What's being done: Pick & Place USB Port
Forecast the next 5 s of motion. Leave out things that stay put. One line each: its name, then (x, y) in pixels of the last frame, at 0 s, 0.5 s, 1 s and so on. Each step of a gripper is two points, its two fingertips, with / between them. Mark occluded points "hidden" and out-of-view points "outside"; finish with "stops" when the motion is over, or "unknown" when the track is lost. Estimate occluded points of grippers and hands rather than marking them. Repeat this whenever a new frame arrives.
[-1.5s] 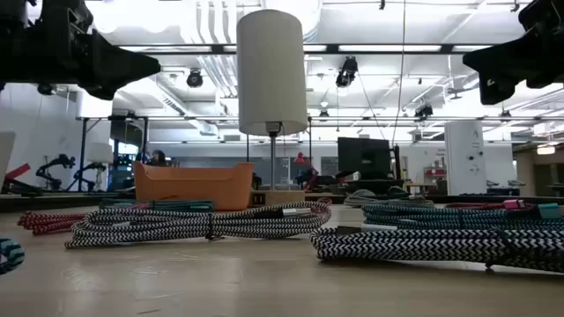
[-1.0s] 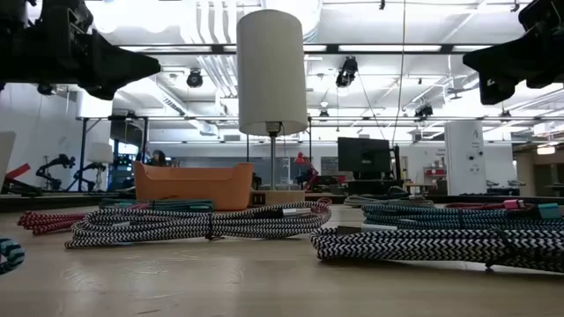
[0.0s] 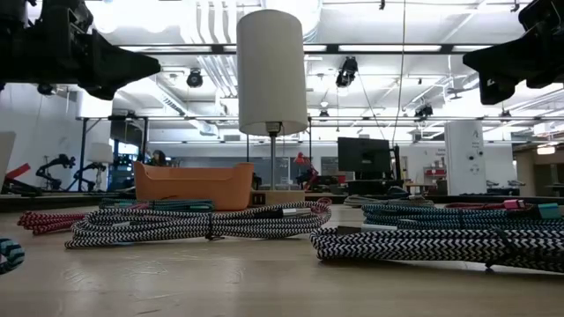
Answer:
robot's left gripper: (158, 66)/(157, 63) (158, 66)/(157, 63) (158, 66)/(157, 63) (158, 66)/(157, 63) (158, 66)/(157, 63) (158, 66)/(157, 63) (158, 63)/(156, 59) (164, 41)/(163, 35) (168, 23)/(165, 14) (168, 30)/(165, 22) (168, 33)/(165, 24)
robot's right gripper: (464, 61)/(464, 61) (464, 61)/(464, 61) (464, 60)/(464, 60) (464, 60)/(464, 60) (464, 60)/(464, 60) (463, 60)/(463, 60) (450, 65)/(450, 65) (450, 37)/(450, 38) (436, 18)/(436, 18) (407, 17)/(407, 17) (400, 42)/(399, 42)

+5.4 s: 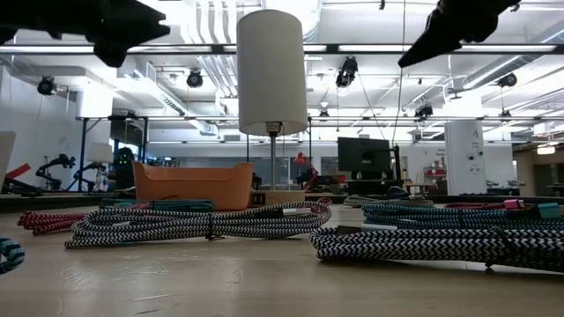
red braided USB cable: (79, 220) (79, 220) (79, 220) (79, 220) (78, 217) (78, 212) (115, 144) (116, 74) (69, 54) (23, 75) hidden
robot's left gripper: (169, 28)/(167, 16) (169, 67)/(171, 59) (149, 141)/(153, 135) (133, 188)/(141, 186) (128, 211)/(137, 213) (137, 212)/(138, 212) (185, 142)/(185, 142) (184, 71)/(184, 71) (122, 65)/(122, 65) outside outside
robot's right gripper: (400, 66)/(400, 65) (409, 84)/(412, 84) (412, 101)/(414, 101) (410, 106)/(413, 106) (410, 106)/(413, 106) (410, 106)/(412, 105) (410, 106)/(412, 105) (410, 106)/(412, 105) (409, 105)/(412, 105) (409, 104)/(411, 104) (376, 71)/(381, 73)

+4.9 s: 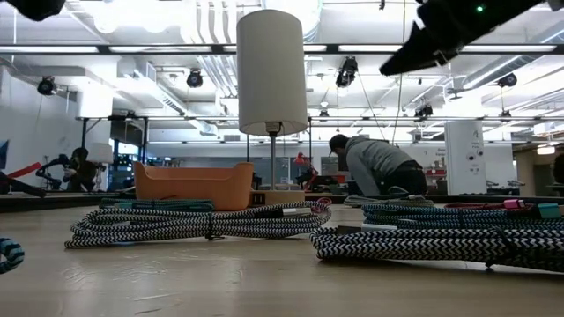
robot's left gripper: outside outside outside outside outside (118, 57)/(124, 53) (134, 82)/(140, 81) (145, 88)/(151, 87) (145, 88)/(150, 88) (144, 89)/(150, 88) (150, 86)/(155, 86)
robot's right gripper: (379, 72)/(383, 74) (368, 66)/(374, 68) (367, 65)/(374, 67) (367, 65)/(374, 67) (365, 64)/(372, 67) (356, 80)/(363, 85) (350, 124)/(360, 129) (322, 157)/(332, 161) (316, 193)/(326, 196) (315, 206)/(320, 205) (293, 181)/(293, 181)

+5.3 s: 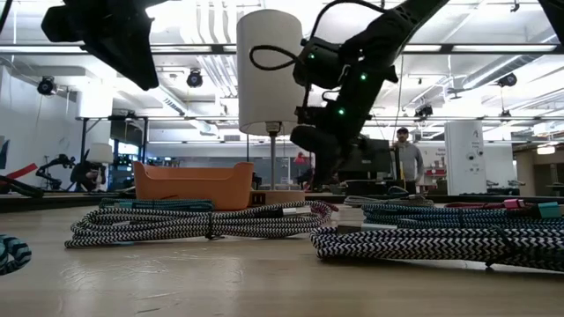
red braided USB cable: (319, 209) (320, 208) (327, 206) (339, 201) (346, 160) (355, 77) (334, 68) (297, 70) (275, 74) stops
robot's left gripper: (151, 87)/(157, 86) (152, 87)/(158, 86) (154, 86)/(159, 86) (154, 86)/(159, 86) (155, 86)/(160, 85) (164, 52)/(168, 50) (232, 51)/(236, 46) (266, 48)/(269, 42) (258, 80)/(262, 74) (260, 77)/(268, 66) (266, 62)/(270, 56)
robot's right gripper: (317, 184)/(318, 184) (320, 194)/(332, 194) (314, 213)/(328, 213) (317, 206)/(318, 206) (298, 145)/(298, 145) (319, 51)/(319, 51) (315, 42)/(315, 43) (270, 36)/(270, 36) (251, 41)/(251, 41) stops

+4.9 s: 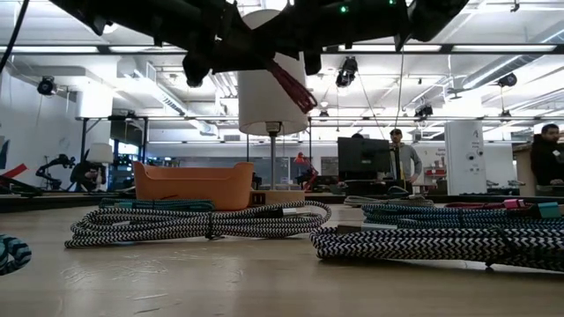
red braided USB cable: (277, 70) (270, 86) (264, 96) (264, 99) stops
robot's left gripper: (266, 62)/(272, 53) (263, 75)/(264, 74) (260, 82)/(261, 81) stops
robot's right gripper: (247, 40)/(247, 40) (249, 54)/(249, 55) (249, 56)/(250, 57) (250, 61)/(251, 61) (251, 62)/(251, 62) (250, 60)/(251, 61) (251, 62)/(251, 62) (253, 64)/(253, 65) (253, 62)/(253, 62) stops

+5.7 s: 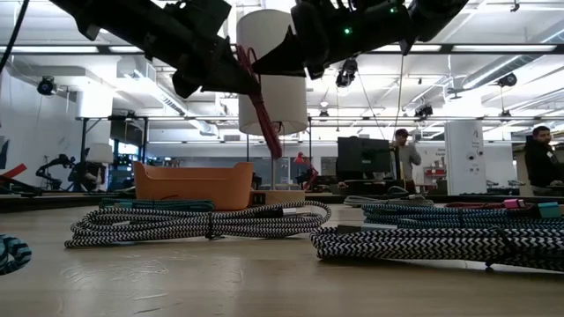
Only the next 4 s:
red braided USB cable: (259, 101) (217, 107) (160, 103) (57, 49) hidden hidden hidden hidden hidden
robot's left gripper: (256, 89)/(257, 88) (247, 103)/(248, 102) (168, 95)/(168, 94) (67, 48)/(67, 45) outside outside outside (21, 29)/(11, 11) (126, 22)/(124, 13)
robot's right gripper: (253, 70)/(255, 71) (253, 75)/(258, 79) (253, 75)/(258, 80) (254, 76)/(258, 80) (255, 80)/(259, 84) (255, 80)/(259, 84) (255, 80)/(259, 84) (262, 89)/(267, 93) (372, 158)/(380, 159)

